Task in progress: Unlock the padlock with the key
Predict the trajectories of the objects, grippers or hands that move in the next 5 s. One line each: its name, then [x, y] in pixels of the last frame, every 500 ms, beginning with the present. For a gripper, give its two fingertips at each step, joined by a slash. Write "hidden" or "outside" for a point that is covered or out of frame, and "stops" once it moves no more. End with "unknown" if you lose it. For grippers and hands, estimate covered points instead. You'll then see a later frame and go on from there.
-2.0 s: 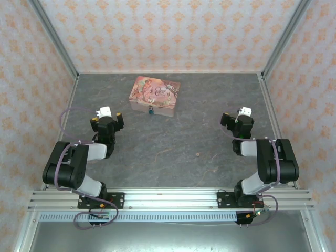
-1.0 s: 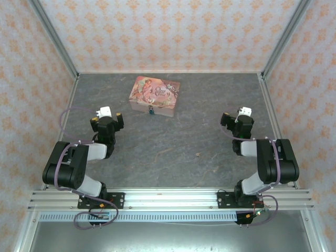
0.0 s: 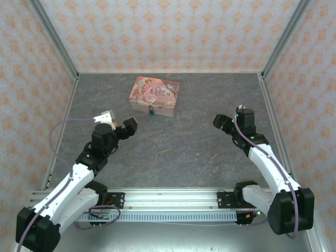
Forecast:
small silver key: [198, 154] [198, 154] hidden hidden hidden hidden [175, 126] [174, 125] [174, 126] [172, 122] [169, 115]
robot's left gripper: [116, 123]/[133, 118] [135, 135]/[150, 131] [145, 136]/[161, 133] [145, 135]/[161, 132] [142, 133]/[157, 129] [152, 131]/[162, 124] [170, 121]/[174, 117] [173, 121]/[175, 119] [174, 121]/[175, 120] [169, 115]/[169, 115] [166, 106]/[166, 106]
robot's right gripper: [218, 119]/[231, 125] [204, 138]/[215, 142] [197, 153]/[204, 155] [200, 154]/[202, 155] [199, 149]/[199, 149] [187, 131]/[187, 131] [177, 126]/[177, 126] [176, 127]/[176, 127] [176, 127]/[176, 127] [179, 127]/[184, 122] [173, 119]/[177, 116]

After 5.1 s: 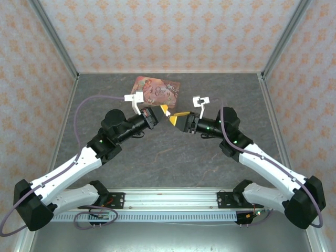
pink illustrated tin box: [154, 96] [154, 96] [154, 96] [154, 96] [154, 96] [154, 96] [154, 96] [156, 98] [163, 106] [174, 117] [178, 118]
small silver key: [168, 113] [167, 113] [167, 113] [168, 114] [174, 115] [190, 119] [195, 123] [199, 124] [211, 122] [216, 123] [212, 123]
robot's left gripper: [166, 106]/[167, 106] [166, 105]/[166, 105] [166, 105]/[166, 105] [167, 105]/[167, 105] [152, 101]/[163, 99] [150, 97]/[165, 94] [167, 95]/[179, 94] [167, 99]/[179, 98] [171, 111]/[183, 111] [184, 128]/[196, 129] [194, 122]/[206, 123]
robot's right gripper: [171, 118]/[174, 116] [169, 115]/[170, 114] [168, 114]/[169, 114] [168, 114]/[168, 114] [176, 119]/[176, 119] [192, 122]/[192, 122] [196, 126]/[196, 126] [199, 128]/[199, 128] [211, 125]/[212, 125] [218, 125]/[218, 125] [217, 127]/[217, 127]

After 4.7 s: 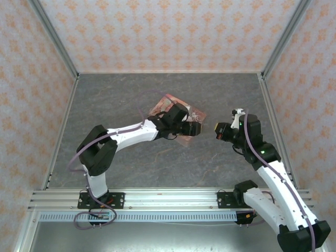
small silver key: [216, 123] [209, 123] [202, 123] [193, 120] [189, 118] stops
robot's left gripper: [186, 128]/[199, 129] [192, 121]/[205, 122] [164, 112]/[177, 114] [153, 131]/[166, 131] [158, 131]/[169, 132] [163, 135]/[174, 135] [167, 132]/[177, 133] [167, 132]/[177, 134] [169, 131]/[178, 133] [170, 131]/[178, 133] [172, 131]/[178, 133]
robot's right gripper: [217, 126]/[217, 126] [217, 127]/[217, 127] [206, 128]/[206, 128] [192, 122]/[192, 122] [188, 121]/[188, 121] stops

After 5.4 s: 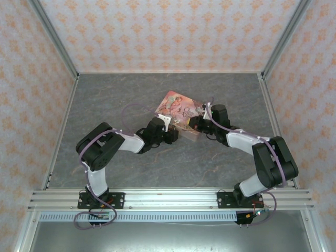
small silver key: [187, 119] [190, 122] [193, 125] [188, 137] [183, 140] [180, 138] [178, 136] [178, 135] [177, 134] [177, 132] [177, 131]
robot's right gripper: [188, 122]/[188, 122] [189, 122]/[189, 122] [195, 127]/[195, 127] [188, 143]/[188, 143] [185, 143]/[185, 143] [181, 139]/[181, 139] [180, 138]/[180, 138] [179, 137]/[179, 137] [179, 136]/[179, 136] stops

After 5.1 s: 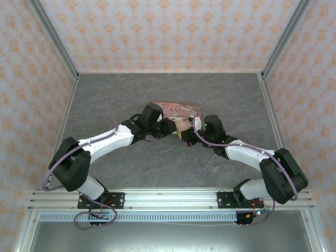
small silver key: [177, 130] [176, 130] [177, 128] [177, 132] [177, 137] stops
robot's left gripper: [174, 130]/[176, 129] [173, 129]/[176, 128] [175, 128]/[177, 127] [177, 131]/[179, 130] [174, 136]/[180, 133] [166, 136]/[172, 131] [170, 138]/[175, 133] [174, 135]/[177, 132] [174, 133]/[175, 133] stops
robot's right gripper: [179, 133]/[179, 133] [178, 131]/[178, 131] [178, 129]/[178, 129] [180, 133]/[180, 133] [179, 139]/[179, 139] [177, 139]/[177, 139] [176, 138]/[176, 138] [176, 138]/[176, 138] [176, 137]/[177, 137] [182, 133]/[189, 133] [185, 135]/[191, 127]

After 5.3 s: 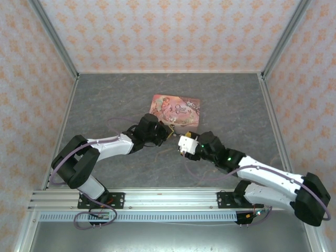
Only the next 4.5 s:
robot's right gripper: [182, 147]/[186, 136] [177, 144]/[180, 134] [178, 139]/[180, 135] [179, 139]/[180, 135] [178, 138]/[179, 135] [177, 137]/[178, 134] [177, 135]/[177, 135] [176, 134]/[176, 134] [175, 134]/[175, 134] [181, 139]/[189, 133]

